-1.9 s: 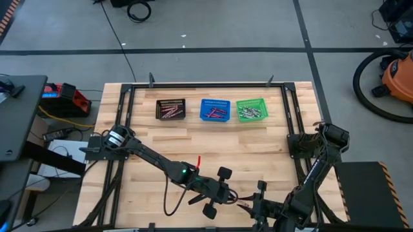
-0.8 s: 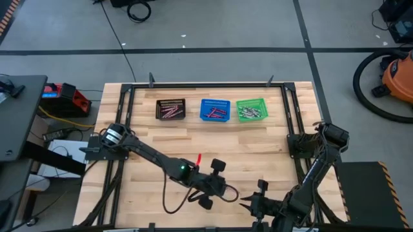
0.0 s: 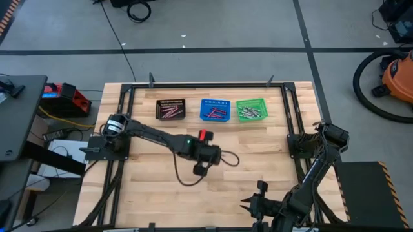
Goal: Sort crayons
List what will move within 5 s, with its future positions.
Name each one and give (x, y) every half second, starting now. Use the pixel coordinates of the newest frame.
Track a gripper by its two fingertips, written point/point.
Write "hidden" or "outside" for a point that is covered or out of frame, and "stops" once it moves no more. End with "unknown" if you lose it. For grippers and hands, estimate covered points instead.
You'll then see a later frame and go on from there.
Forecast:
robot's left gripper: (211, 154)/(211, 154) (196, 132)/(196, 133) (178, 119)/(179, 120) (169, 112)/(170, 113) (166, 110)/(167, 113) (174, 109)/(176, 111) (162, 103)/(163, 106) (152, 108)/(152, 112) (159, 117)/(159, 121) (165, 120)/(166, 123) (166, 124)/(167, 127)
robot's right gripper: (241, 205)/(242, 201) (241, 206)/(241, 202) (239, 204)/(240, 200) (237, 202)/(238, 198) (236, 201)/(237, 196) (236, 198)/(237, 194) (251, 176)/(251, 171) (276, 153)/(274, 148) (292, 178)/(289, 174) (295, 190)/(291, 187) (289, 191)/(285, 188)

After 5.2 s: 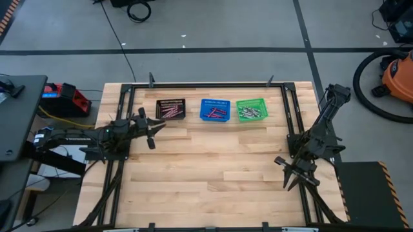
robot's left gripper: (166, 123)/(166, 125) (167, 132)/(168, 135) (167, 137)/(167, 140) (167, 138)/(167, 140) (167, 138)/(167, 140) (165, 134)/(164, 137) stops
robot's right gripper: (288, 191)/(284, 188) (290, 193)/(286, 191) (289, 192)/(285, 190) (289, 192)/(285, 190) (294, 189)/(290, 187) (298, 186)/(293, 184) (301, 183)/(297, 181) stops

